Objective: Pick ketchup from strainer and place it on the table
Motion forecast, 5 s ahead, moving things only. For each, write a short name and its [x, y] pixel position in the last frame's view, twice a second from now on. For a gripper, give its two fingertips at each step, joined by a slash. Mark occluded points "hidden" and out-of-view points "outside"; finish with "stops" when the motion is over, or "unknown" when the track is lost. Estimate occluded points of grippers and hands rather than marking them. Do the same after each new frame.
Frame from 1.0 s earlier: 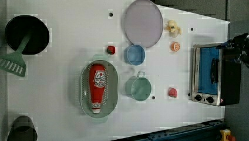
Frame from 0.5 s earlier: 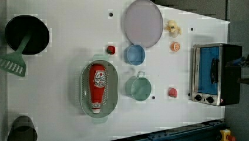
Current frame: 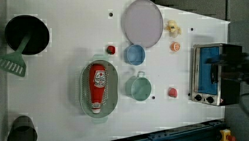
red ketchup bottle: [98, 86] [98, 86] [98, 86] [98, 86] [98, 86] [97, 87] [95, 88] [107, 91] [131, 77] [176, 60] [184, 61]
black robot gripper: [207, 61]/[215, 77] [144, 81]/[152, 82] [116, 89]/[127, 90] [93, 94]/[106, 95] [88, 90]/[103, 91] [89, 83]/[103, 83] [88, 82]/[101, 82] [100, 83]/[112, 84] [125, 67]/[137, 70] [171, 50]/[184, 52] [179, 52]/[191, 53]

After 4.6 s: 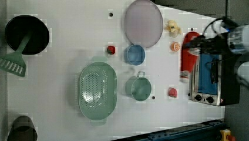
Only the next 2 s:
red ketchup bottle: [189, 55] [182, 63] [175, 72] [168, 76] [163, 76]
black robot gripper: [184, 45]/[197, 47] [177, 54]/[189, 56] [170, 64]/[181, 65] [166, 67]/[177, 70] [165, 63]/[177, 68]

